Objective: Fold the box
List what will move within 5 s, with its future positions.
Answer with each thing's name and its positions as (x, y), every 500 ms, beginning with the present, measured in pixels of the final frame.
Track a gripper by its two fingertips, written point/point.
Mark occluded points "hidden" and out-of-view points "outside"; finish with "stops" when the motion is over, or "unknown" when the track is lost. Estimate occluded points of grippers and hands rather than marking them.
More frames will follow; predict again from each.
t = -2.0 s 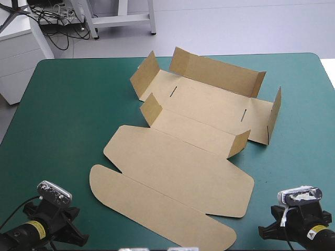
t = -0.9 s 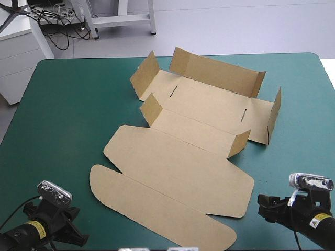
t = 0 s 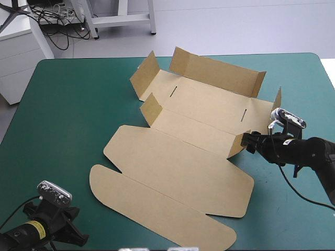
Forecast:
brown cardboard box: (186, 147) (186, 147) (193, 142) (200, 136) (207, 129) (195, 132) (189, 149) (186, 160) (184, 168) stops
left gripper: (77, 208)/(80, 210) (77, 208)/(80, 210) (70, 195)/(73, 197) (62, 182)/(66, 185) (57, 173)/(60, 176) (60, 176)/(64, 178) (61, 176)/(65, 178) (61, 176)/(65, 178) (61, 176)/(65, 178) (65, 169)/(69, 171) (72, 158)/(76, 160)
right gripper: (247, 147)/(256, 133) (234, 137)/(246, 133) (235, 120)/(244, 117) (236, 104)/(241, 100) (236, 84)/(238, 81) (211, 74)/(213, 72) (185, 90)/(185, 87) (176, 100)/(177, 97) (173, 106)/(175, 100) (207, 107)/(212, 96) (248, 121)/(252, 113)

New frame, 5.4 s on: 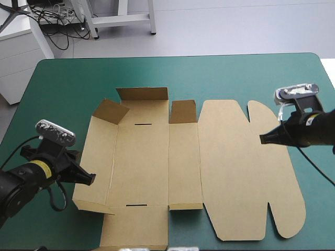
brown cardboard box: (185, 168) (185, 168) (185, 168) (185, 168) (185, 168) (185, 168) (185, 168) (185, 168) (186, 168) (179, 162) (172, 155)
left gripper: (77, 151)/(80, 153) (85, 128)/(88, 131) (56, 124)/(59, 127) (49, 128)/(50, 135) (64, 142)/(65, 149) (81, 157)/(82, 164) (97, 169)/(95, 174) (105, 175)/(100, 179) (101, 175)/(99, 178) (96, 154)/(95, 157) (98, 119)/(97, 123)
right gripper: (277, 130)/(282, 124) (282, 172)/(285, 169) (284, 183)/(287, 180) (286, 184)/(289, 181) (287, 184)/(290, 181) (288, 184)/(290, 181) (288, 184)/(291, 181) (288, 184)/(291, 181) (288, 183)/(291, 180) (292, 178)/(295, 175) (299, 171)/(303, 168)

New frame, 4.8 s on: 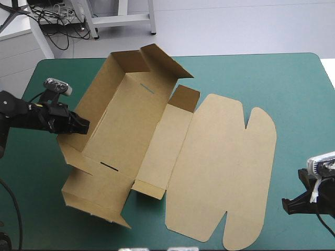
brown cardboard box: (166, 151) (181, 162) (186, 171) (188, 176) (188, 178) (187, 180) (186, 181) (185, 181) (184, 181) (183, 180) (180, 181)
left gripper: (88, 123)/(86, 128) (117, 111)/(116, 114) (153, 103)/(153, 107) (163, 108)/(164, 112) (161, 111)/(162, 115) (160, 114)/(161, 118) stops
right gripper: (298, 172)/(302, 169) (301, 170)/(305, 167) (301, 169)/(305, 167) (301, 169)/(305, 167) (294, 163)/(306, 160) (283, 151)/(308, 150) (271, 115)/(285, 103) (263, 111)/(272, 97) (255, 113)/(262, 100) (247, 115)/(251, 103) (239, 135)/(245, 126)

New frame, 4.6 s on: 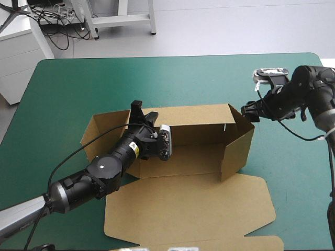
brown cardboard box: (183, 180) (180, 182) (176, 182) (172, 182) (172, 181) (178, 179) (189, 174) (200, 168) stops
left gripper: (158, 113)/(159, 117) (158, 114)/(159, 118) (157, 114)/(158, 118) (156, 113)/(157, 117) (156, 113)/(157, 117) (156, 113)/(157, 118) (167, 112)/(170, 124) (184, 109)/(191, 134) (194, 123)/(200, 151) (178, 113)/(182, 133) (110, 87)/(117, 96)
right gripper: (246, 115)/(250, 104) (238, 138)/(244, 130) (231, 150)/(240, 141) (223, 155)/(236, 143) (215, 147)/(230, 136) (221, 136)/(231, 129) (230, 125)/(236, 121) (237, 115)/(242, 112) (240, 113)/(244, 111) stops

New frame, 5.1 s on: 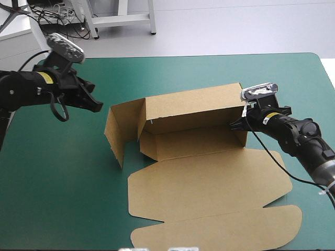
brown cardboard box: (203, 168) (203, 169) (203, 171) (200, 174) (200, 166) (196, 163) (195, 161) (196, 160) (201, 160) (206, 159) (223, 144)
left gripper: (86, 80)/(95, 86) (72, 101)/(80, 105) (58, 121)/(65, 124) (50, 134)/(56, 135) (50, 134)/(56, 135) (50, 135)/(57, 137) (51, 136)/(57, 137) (50, 136)/(57, 138) (46, 135)/(58, 138) (43, 134)/(60, 138) (41, 133)/(60, 138)
right gripper: (241, 113)/(245, 111) (239, 113)/(244, 110) (238, 112)/(242, 110) (231, 114)/(236, 112) (221, 106)/(226, 105) (214, 104)/(232, 100) (215, 101)/(233, 97) (217, 98)/(234, 94) (222, 97)/(234, 94) (227, 96)/(235, 94) (250, 81)/(254, 79)

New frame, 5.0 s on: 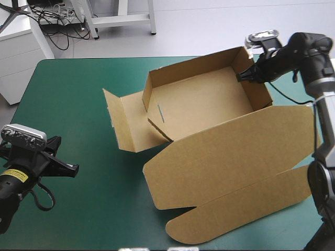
brown cardboard box: (223, 144) (234, 120) (230, 132) (225, 137) (220, 141) (219, 143) (224, 147) (218, 141) (207, 128) (196, 117) (194, 117)
left gripper: (41, 133)/(60, 138) (41, 133)/(61, 137) (85, 130)/(96, 134) (100, 123)/(108, 130) (114, 115)/(119, 125) (125, 110)/(129, 121) (131, 104)/(139, 116) (134, 96)/(144, 107) (137, 88)/(147, 97) (139, 79)/(150, 87) (136, 72)/(152, 79)
right gripper: (250, 81)/(254, 79) (287, 60)/(291, 57) (286, 63)/(290, 60) (280, 66)/(285, 63) (275, 70)/(279, 67) (275, 71)/(279, 68) (267, 72)/(272, 69) (256, 68)/(261, 66) (245, 62)/(249, 60) (234, 57)/(238, 55) (231, 56)/(235, 55)

